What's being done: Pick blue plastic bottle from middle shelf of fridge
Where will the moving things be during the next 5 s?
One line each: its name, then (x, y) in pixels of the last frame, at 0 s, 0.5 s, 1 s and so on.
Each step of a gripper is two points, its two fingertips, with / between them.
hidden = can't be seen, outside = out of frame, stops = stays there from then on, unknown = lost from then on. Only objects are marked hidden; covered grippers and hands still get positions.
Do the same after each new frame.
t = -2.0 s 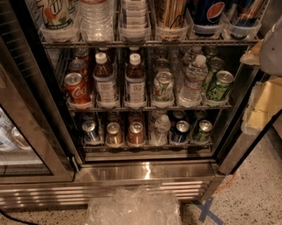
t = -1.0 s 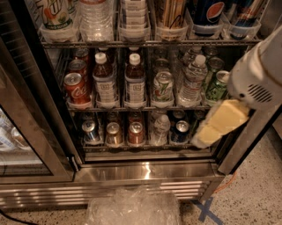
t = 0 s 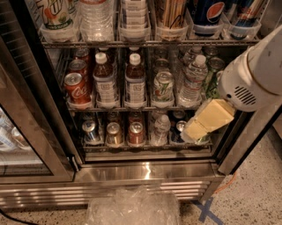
robot gripper with yellow fingers: (184, 137)/(219, 76) (139, 149)/(184, 95) (95, 160)/(143, 116) (94, 153)/(144, 113) (88, 146)/(143, 111) (86, 137)/(146, 111) (94, 128)/(160, 112) (98, 121)/(165, 110) (101, 113)/(170, 108) (104, 111)/(169, 108) (102, 104)/(164, 107)

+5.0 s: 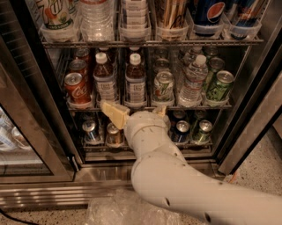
robot gripper with yellow fingers: (102, 104)/(164, 107) (99, 95)/(157, 97) (104, 91)/(152, 92) (109, 92)/(153, 96) (108, 94)/(149, 96) (111, 94)/(151, 97) (112, 94)/(152, 98) (106, 95)/(156, 100) (108, 96)/(156, 101) (111, 95)/(155, 100) (114, 94)/(155, 99)

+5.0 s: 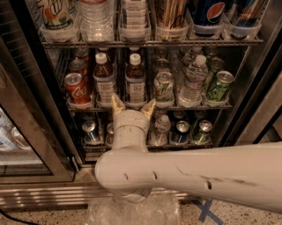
robot gripper with yellow fingers: (114, 94)/(155, 99) (117, 92)/(155, 96) (120, 89)/(155, 92) (122, 86)/(154, 89) (124, 84)/(152, 87) (125, 83)/(151, 86) (125, 81)/(151, 84) stops

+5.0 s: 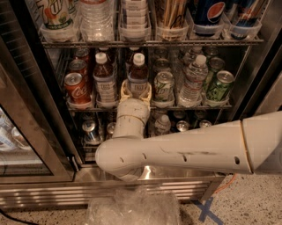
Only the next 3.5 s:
blue-labeled plastic tea bottle: (137, 80) (138, 79) (139, 77) (139, 78) (137, 79) (132, 80) (127, 80) (121, 94)
robot gripper with yellow fingers: (124, 80)/(150, 83) (125, 79)/(151, 82) (126, 77)/(152, 80) (125, 77)/(152, 81) (123, 78)/(150, 81) (117, 80)/(145, 84) (109, 81)/(141, 86) (102, 96)/(135, 100)

